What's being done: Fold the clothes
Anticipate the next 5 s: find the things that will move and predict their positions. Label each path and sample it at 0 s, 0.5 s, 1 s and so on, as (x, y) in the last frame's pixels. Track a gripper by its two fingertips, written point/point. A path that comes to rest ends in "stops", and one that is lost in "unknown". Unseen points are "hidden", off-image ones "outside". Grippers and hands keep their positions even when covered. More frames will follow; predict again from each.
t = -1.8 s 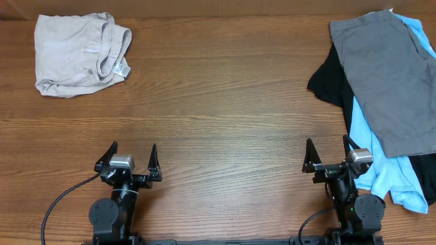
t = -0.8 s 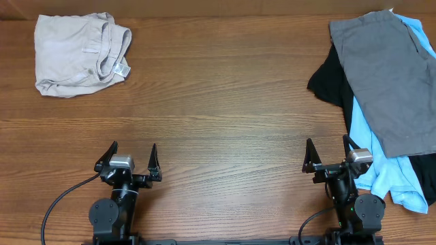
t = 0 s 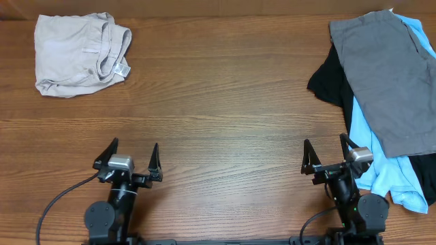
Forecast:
dark gray shorts: (392, 80) (392, 80) (392, 80) (392, 80) (392, 80) (392, 80) (392, 80) (393, 80) (393, 74) (343, 84) (274, 109)
robot's left gripper: (118, 138)/(156, 143) (115, 101)/(154, 107) (119, 70)/(156, 76) (138, 70)/(169, 76) (156, 74)/(184, 80) (161, 77)/(188, 83) (161, 76)/(188, 82) (160, 75)/(187, 82) (159, 70)/(188, 77) (147, 52)/(178, 59) (110, 35)/(151, 44)
robot's right gripper: (305, 141)/(339, 134) (317, 110)/(356, 105) (305, 59)/(339, 65) (333, 42)/(368, 50) (366, 74)/(395, 84) (360, 92)/(383, 97) (359, 104)/(371, 107) (370, 104)/(370, 104) (387, 59)/(387, 59) (306, 41)/(306, 41) (237, 66)/(237, 66)

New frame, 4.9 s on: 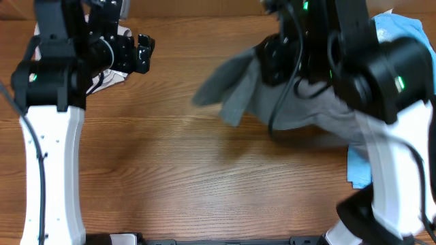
dark gray shorts: (294, 97) (191, 158) (223, 132) (233, 115) (233, 116) (230, 120) (230, 120) (230, 119) (228, 114) (225, 107) (225, 106)
robot's left gripper: (113, 35)/(152, 43) (94, 41)/(138, 48) (93, 44)/(137, 51) (127, 55)/(161, 61) (193, 56)/(220, 77) (234, 72)/(256, 94) (251, 90)/(270, 109) (251, 101)/(258, 105) (225, 79)/(225, 79) (197, 50)/(197, 50) (195, 50)/(195, 50)
robot's right gripper: (252, 56)/(252, 56) (196, 111)/(196, 111) (246, 54)/(246, 54) (273, 26)/(274, 26) (287, 37)/(316, 42) (348, 47)/(376, 62) (347, 51)/(376, 66) (347, 53)/(375, 68) (337, 58)/(364, 71) (273, 62)/(298, 66) (268, 80)/(290, 81)

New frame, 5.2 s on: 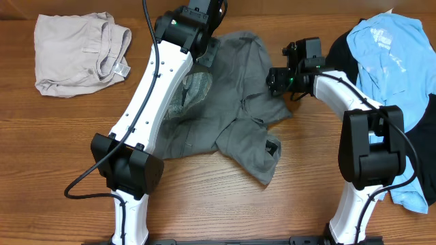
dark gray shorts: (225, 106) (225, 107) (226, 99) (228, 90) (230, 95) (232, 99) (233, 117) (233, 123) stops
robot's left gripper: (195, 50)/(195, 50) (195, 50)/(195, 50) (186, 46)/(186, 46) (151, 19)/(151, 19) (142, 18)/(142, 18) (150, 36)/(150, 36) (169, 84)/(169, 84) (171, 94)/(171, 94) stops
robot's right gripper: (267, 81)/(288, 81) (264, 80)/(279, 81) (273, 87)/(274, 87) (325, 24)/(326, 24) (339, 50)/(340, 50) (318, 91)/(318, 91) (293, 120)/(293, 120) (286, 126)/(295, 127) (284, 121)/(294, 125) (295, 116)/(306, 121) (283, 119)/(293, 124)

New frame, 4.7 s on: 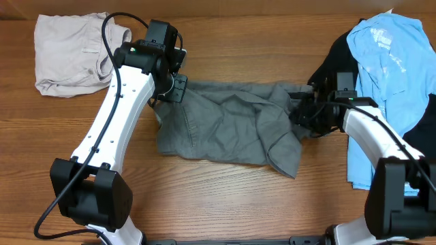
dark gray shorts: (233, 123) (233, 123) (233, 123) (233, 123) (233, 123) (234, 123) (245, 100) (262, 63) (240, 103) (246, 133) (231, 113)
robot's left gripper: (171, 94)/(171, 94) (171, 94)/(172, 94) (171, 94)/(172, 94) (171, 94)/(172, 94) (171, 94)/(172, 94) (171, 94)/(171, 94) (163, 71)/(163, 71) (136, 24)/(136, 25) (78, 56)/(79, 56) (105, 42)/(105, 42) (152, 32)/(152, 32)
robot's right gripper: (289, 117)/(300, 122) (283, 118)/(288, 120) (287, 111)/(287, 112) (286, 116)/(297, 121) (281, 122)/(290, 126) (295, 112)/(295, 113) (311, 81)/(311, 81) (378, 38)/(378, 38) outside (417, 91)/(417, 91) (336, 44)/(336, 44)

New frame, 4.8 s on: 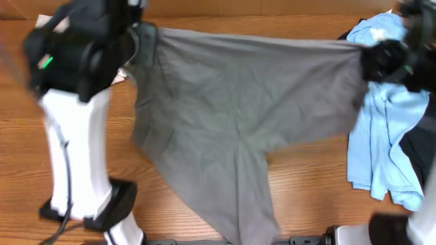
dark gray shorts: (235, 112) (225, 114) (224, 115) (224, 116) (223, 116) (223, 116) (223, 116) (223, 116) (226, 109) stops
robot's left gripper: (139, 35)/(139, 35) (168, 31)/(168, 31) (151, 7)/(183, 10) (131, 14)/(169, 18) (118, 30)/(161, 34) (121, 33)/(164, 38) (128, 41)/(168, 46) stops
robot's right gripper: (359, 53)/(359, 54) (317, 36)/(317, 36) (287, 21)/(315, 23) (304, 27)/(338, 35) (331, 35)/(374, 43) (305, 142)/(339, 162) (274, 173)/(294, 191) (274, 181)/(286, 193) (289, 150)/(289, 150) (301, 124)/(318, 133) (304, 141)/(329, 154)

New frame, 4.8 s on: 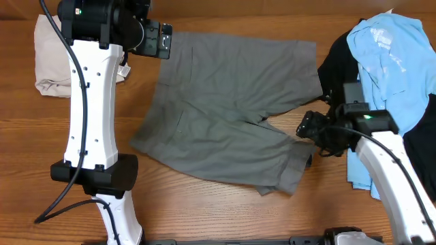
dark gray shorts: (226, 109) (226, 109) (226, 109) (227, 108) (230, 106) (234, 104) (236, 102) (236, 102) (236, 102) (238, 98) (240, 95)
robot's left gripper: (126, 41)/(166, 46) (125, 41)/(166, 46) (125, 40)/(166, 45) (125, 40)/(166, 45) (124, 42)/(165, 48) (137, 81)/(174, 83) (141, 122)/(175, 120) (152, 155)/(179, 152) (162, 154)/(164, 154) (165, 121)/(165, 121) (157, 93)/(158, 93)
robot's right gripper: (297, 130)/(320, 142) (303, 168)/(327, 182) (282, 183)/(298, 196) (294, 169)/(294, 169) (306, 145)/(306, 145) (302, 135)/(302, 135) (302, 132)/(302, 132) (302, 133)/(302, 133) (302, 132)/(302, 132) (287, 131)/(315, 139) (287, 147)/(310, 156)

